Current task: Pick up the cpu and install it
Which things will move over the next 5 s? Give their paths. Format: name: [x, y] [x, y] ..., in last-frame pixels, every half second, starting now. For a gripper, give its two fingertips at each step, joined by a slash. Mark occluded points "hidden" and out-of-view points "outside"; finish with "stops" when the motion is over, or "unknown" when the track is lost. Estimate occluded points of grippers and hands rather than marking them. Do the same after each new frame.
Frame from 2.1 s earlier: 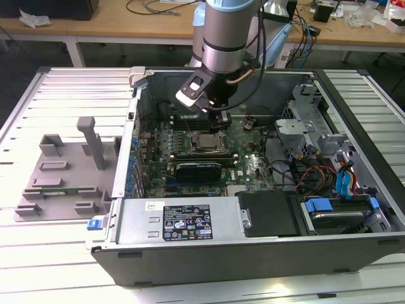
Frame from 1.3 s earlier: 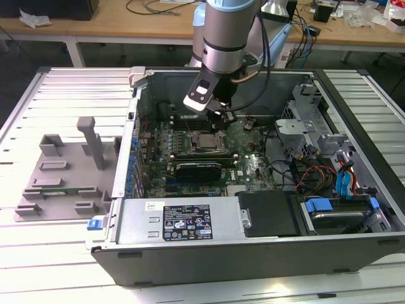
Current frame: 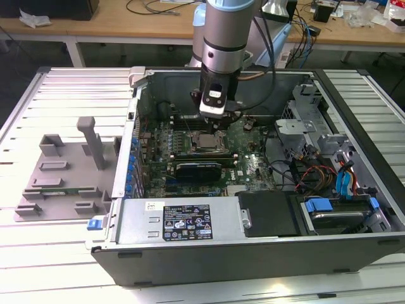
gripper: [212, 133]/[212, 133] [212, 133]/[212, 133] [212, 133]/[212, 133] [212, 134]/[211, 134] [212, 134]/[212, 134] [212, 134]/[212, 134] [212, 136]/[212, 136] [209, 137]/[209, 137] [201, 138]/[201, 138] [197, 140]/[197, 140] [196, 141]/[196, 141]

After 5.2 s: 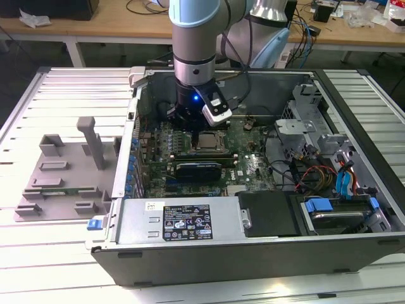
gripper: [196, 141]/[196, 141] [195, 143]/[194, 143] [195, 143]/[194, 143] [195, 143]/[194, 143] [195, 143]/[194, 143] [195, 141]/[195, 141] [195, 137]/[195, 137] [198, 137]/[198, 137] [210, 136]/[210, 137] [210, 135]/[210, 135] [210, 132]/[210, 132]

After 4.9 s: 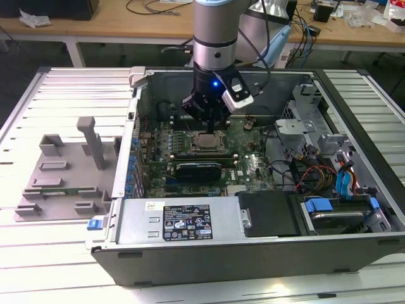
gripper: [210, 132]/[210, 132] [210, 132]/[210, 132] [210, 132]/[210, 132] [210, 132]/[210, 132] [210, 131]/[210, 131] [211, 130]/[210, 130] [211, 129]/[211, 129] [211, 127]/[211, 127] [208, 127]/[208, 127] [200, 128]/[200, 128] [187, 128]/[187, 128]

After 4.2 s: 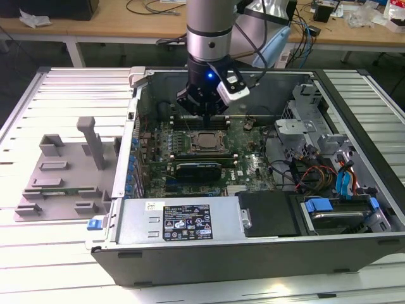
thin metal CPU socket lever: [187, 125] [187, 125] [187, 125] [187, 125] [187, 125] [187, 125] [191, 125] [195, 125] [199, 125] [203, 125] [203, 125]
gripper: [205, 127]/[205, 127] [195, 128]/[194, 128] [182, 128]/[182, 128] [178, 127]/[178, 127] [178, 123]/[177, 123] [175, 117]/[175, 117] [176, 115]/[176, 115] [184, 115]/[184, 115] [196, 115]/[196, 115] [201, 115]/[200, 115] [202, 117]/[201, 117]

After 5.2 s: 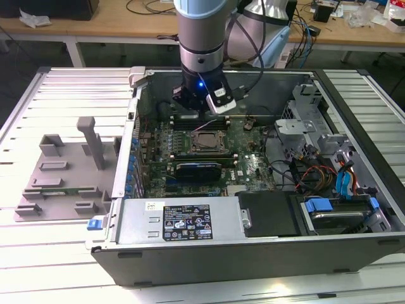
gripper: [202, 118]/[202, 118] [204, 122]/[203, 122] [205, 124]/[205, 124] [205, 124]/[205, 124] [206, 124]/[206, 124] [206, 125]/[206, 125] [207, 126]/[207, 126] stops

